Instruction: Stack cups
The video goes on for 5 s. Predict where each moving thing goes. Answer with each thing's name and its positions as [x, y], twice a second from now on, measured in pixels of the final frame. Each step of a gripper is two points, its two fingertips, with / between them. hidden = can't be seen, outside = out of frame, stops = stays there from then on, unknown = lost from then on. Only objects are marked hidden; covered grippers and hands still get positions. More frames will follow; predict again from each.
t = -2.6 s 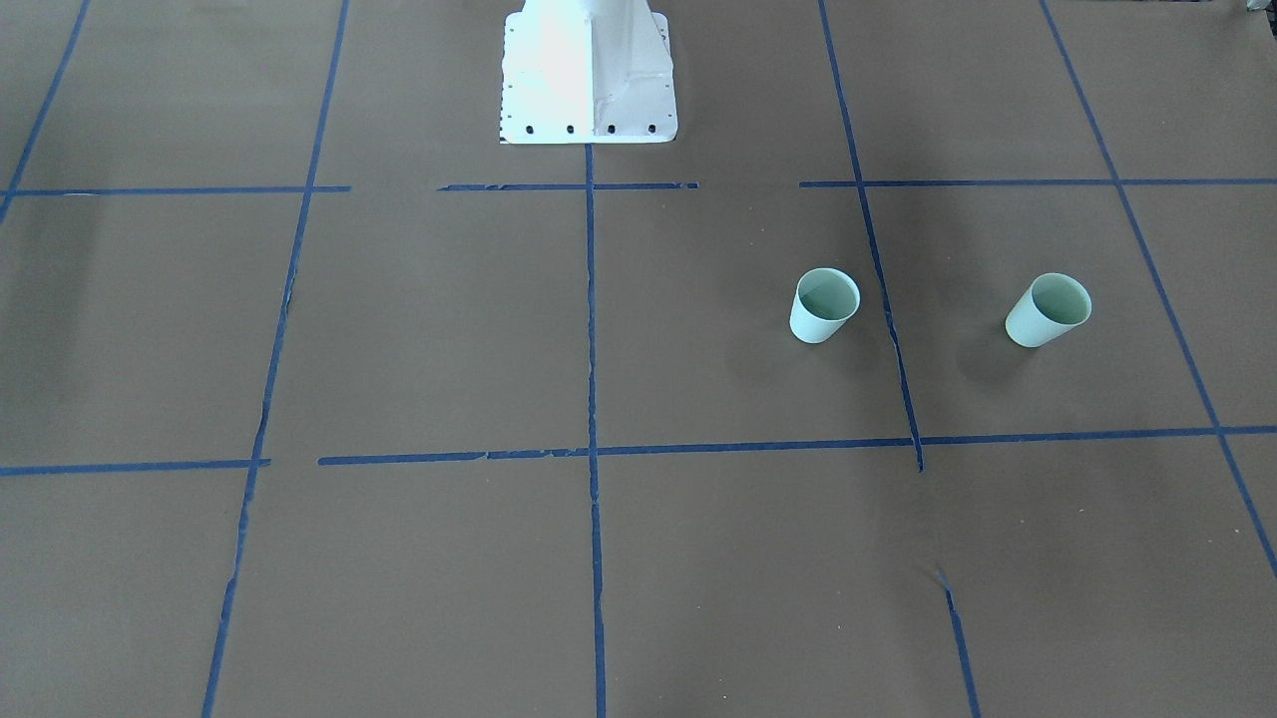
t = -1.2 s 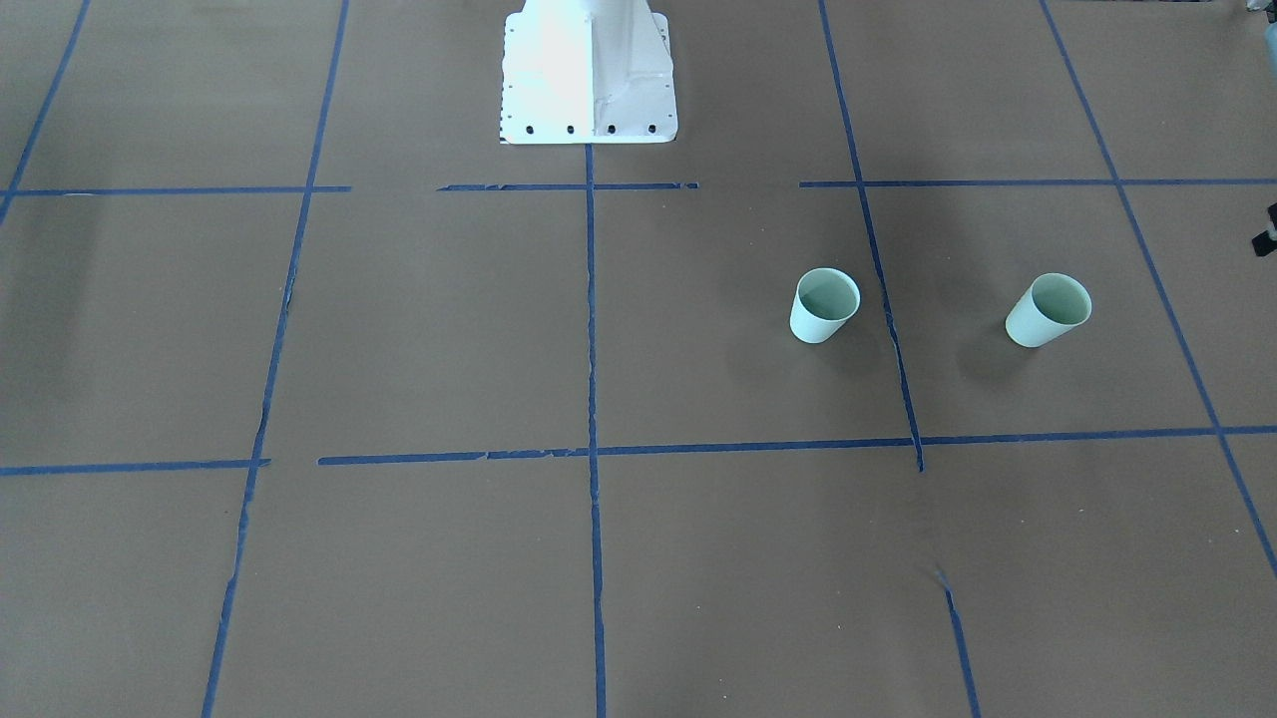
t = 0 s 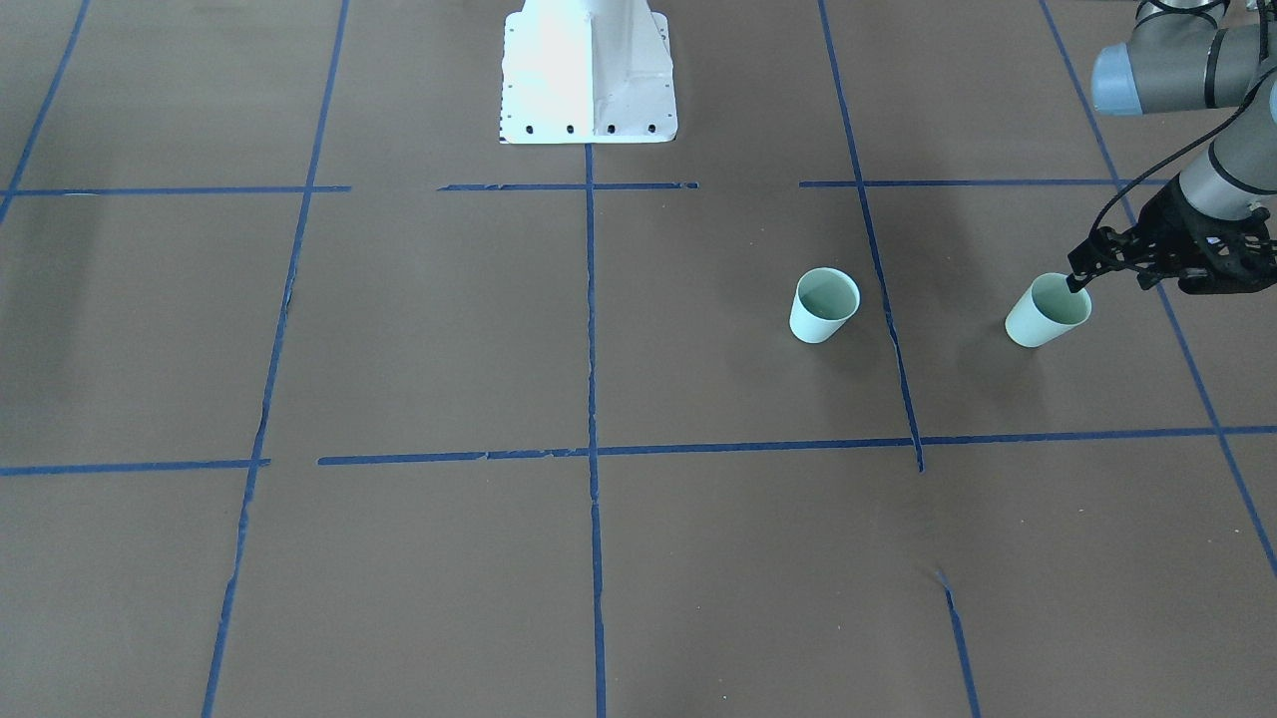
mint green cup: [1045, 311] [1045, 311] [1045, 311] [1038, 310] [1003, 286] [939, 267] [874, 261] [850, 271] [838, 286] [826, 299] [826, 299]
robot's left gripper: [1138, 284]/[1071, 286] [1136, 288]/[1071, 292] [1121, 298]/[1067, 300] [1073, 303]/[1063, 303] [1021, 275]/[1019, 275] [943, 247]/[942, 247] [882, 245]/[880, 245] [877, 251]/[875, 252] [865, 252]/[863, 253] [878, 244]/[849, 258] [950, 254]/[918, 261]

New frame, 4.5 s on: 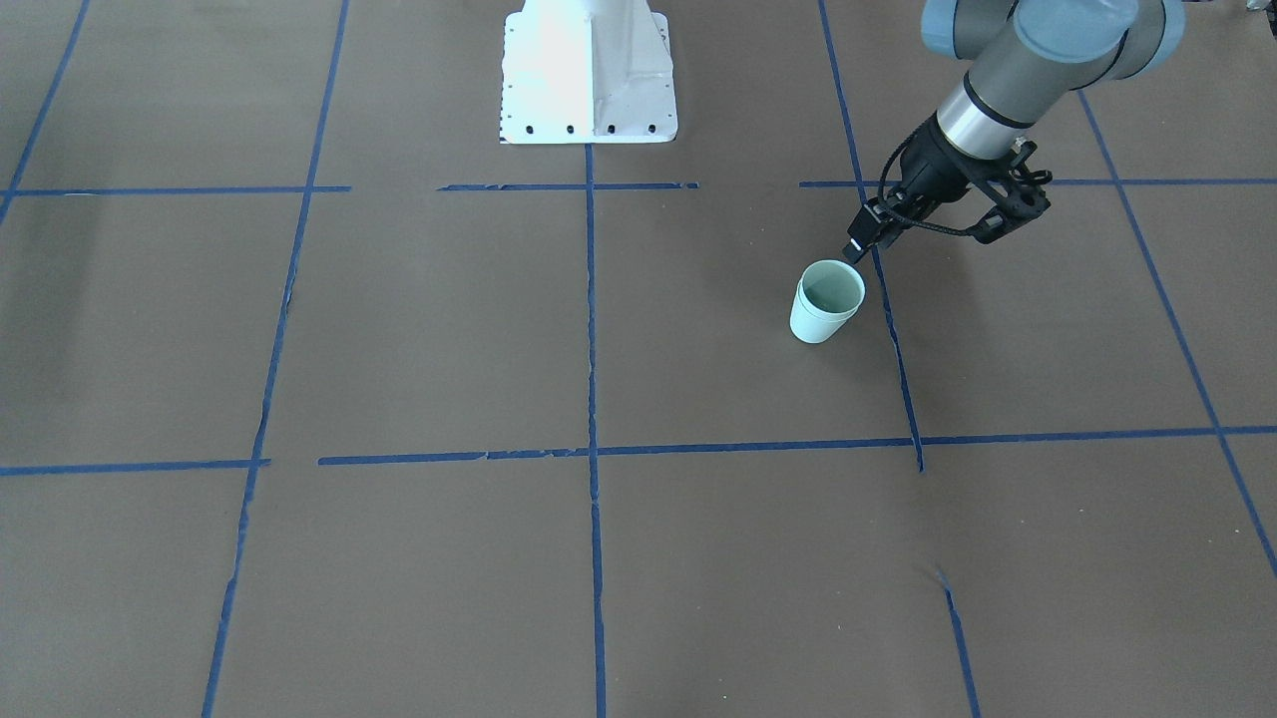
robot's left gripper: [877, 244]/[849, 258] [935, 252]/[904, 260] [1158, 239]/[1117, 239] outside outside outside outside outside outside stops

